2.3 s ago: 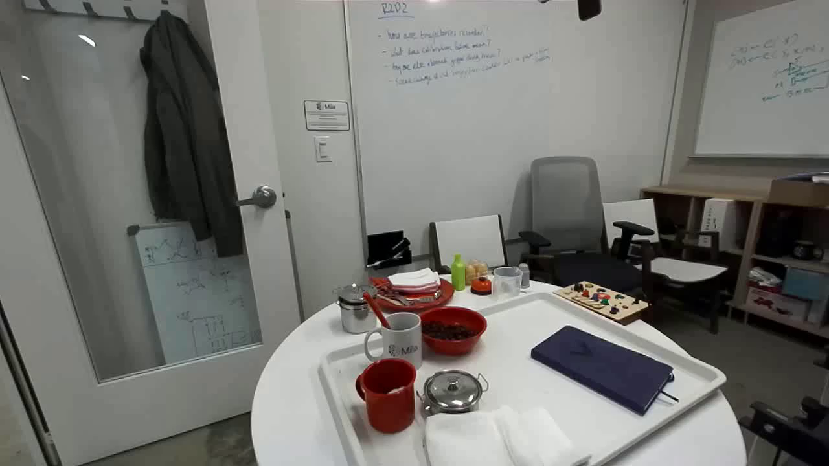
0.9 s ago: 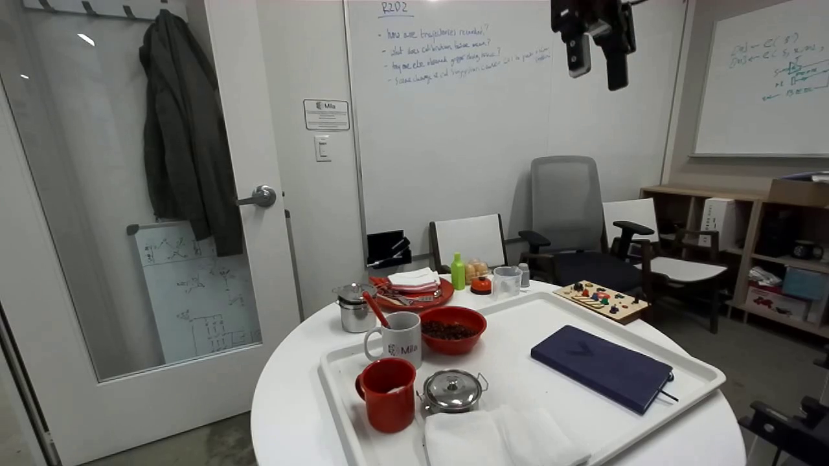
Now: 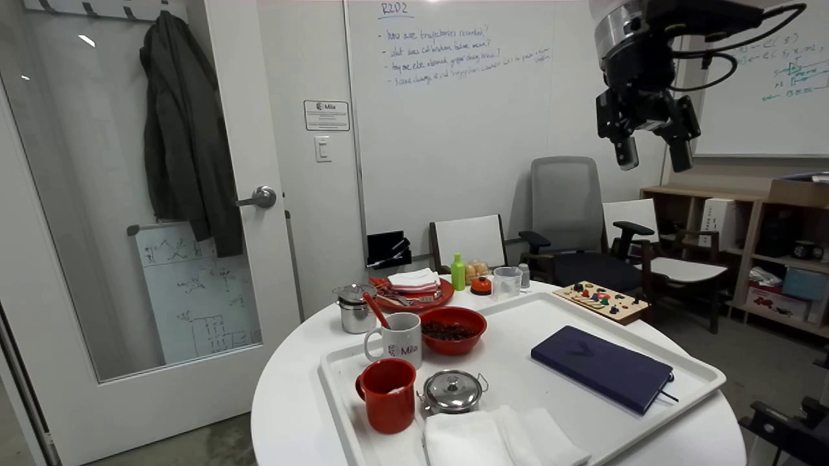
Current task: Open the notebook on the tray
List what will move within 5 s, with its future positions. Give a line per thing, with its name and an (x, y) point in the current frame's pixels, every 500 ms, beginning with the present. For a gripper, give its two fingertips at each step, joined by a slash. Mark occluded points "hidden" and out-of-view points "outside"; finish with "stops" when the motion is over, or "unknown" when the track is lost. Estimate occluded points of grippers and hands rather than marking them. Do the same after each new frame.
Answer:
gripper: (681, 171)/(632, 170) (659, 198)/(614, 197) (653, 257)/(620, 248) (653, 252)/(624, 237) (619, 265)/(588, 256) (626, 301)/(592, 290) (624, 304)/(590, 293) (620, 319)/(588, 309) (611, 324)/(581, 317) (605, 329)/(576, 322) (599, 329)/(570, 321)

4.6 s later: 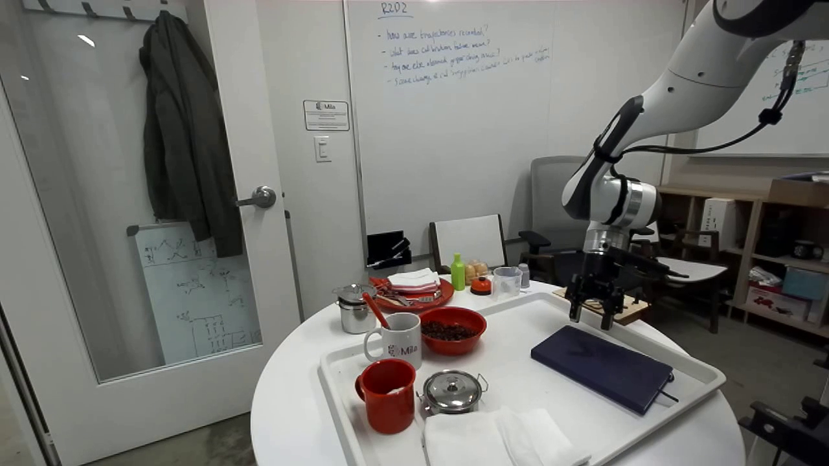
gripper: (603, 329)/(574, 322) (598, 329)/(569, 321) (597, 333)/(568, 322) (595, 335)/(566, 324) (594, 336)/(565, 324) (594, 336)/(565, 324) (593, 336)/(564, 324) stops

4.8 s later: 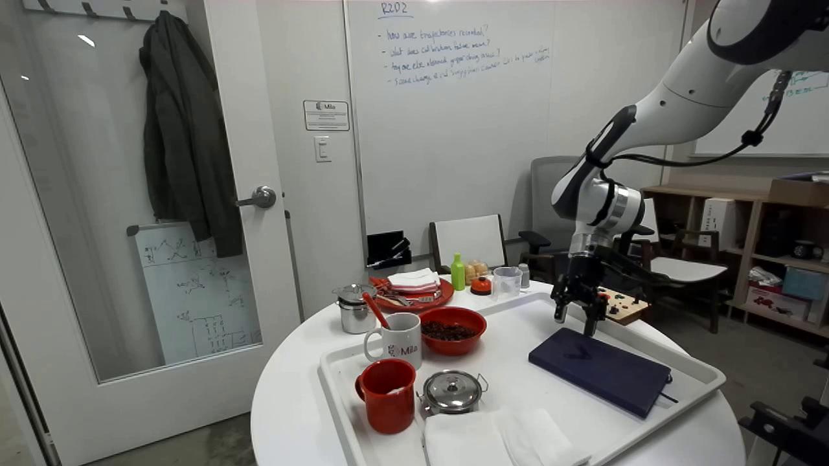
gripper: (586, 336)/(559, 323) (588, 337)/(560, 325) (589, 341)/(561, 329) (588, 339)/(560, 328) (586, 337)/(559, 325) (583, 335)/(556, 323) (582, 336)/(554, 323) (582, 333)/(555, 321) (584, 326)/(557, 313) (584, 319)/(559, 306) (586, 318)/(563, 304)

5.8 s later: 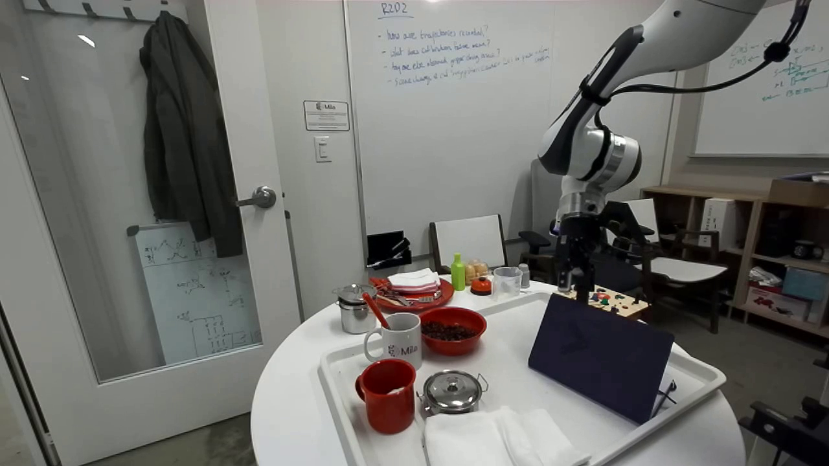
dark blue notebook: (601, 359) (599, 359) (597, 360) (595, 365) (593, 369) (590, 372) (589, 374) (588, 378) (586, 388) (586, 395) (586, 396)
gripper: (580, 309)/(563, 293) (581, 314)/(567, 296) (582, 322)/(571, 305) (571, 330)/(561, 312) (567, 341)/(557, 324) (567, 361)/(556, 345) (565, 371)/(552, 355) (563, 378)/(548, 363) (557, 395)/(540, 383) (548, 401)/(530, 392) (544, 401)/(523, 396)

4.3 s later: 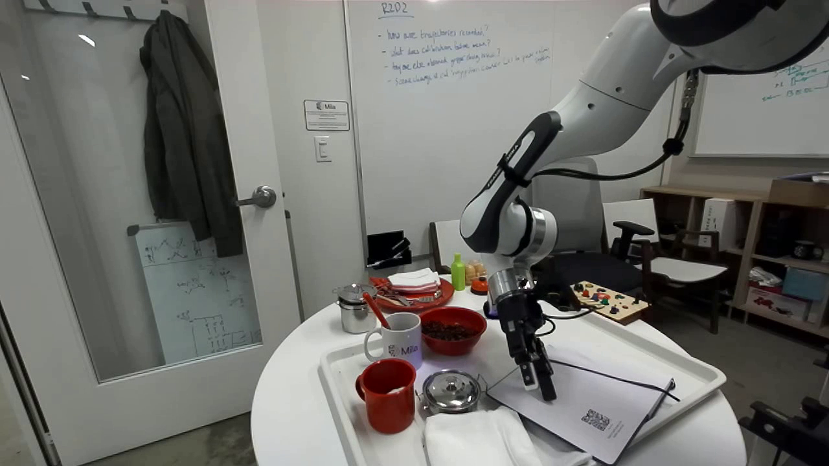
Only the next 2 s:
gripper: (550, 400)/(533, 391) (544, 402)/(525, 396) (543, 399)/(520, 394) (545, 393)/(522, 387) (563, 362)/(541, 346)

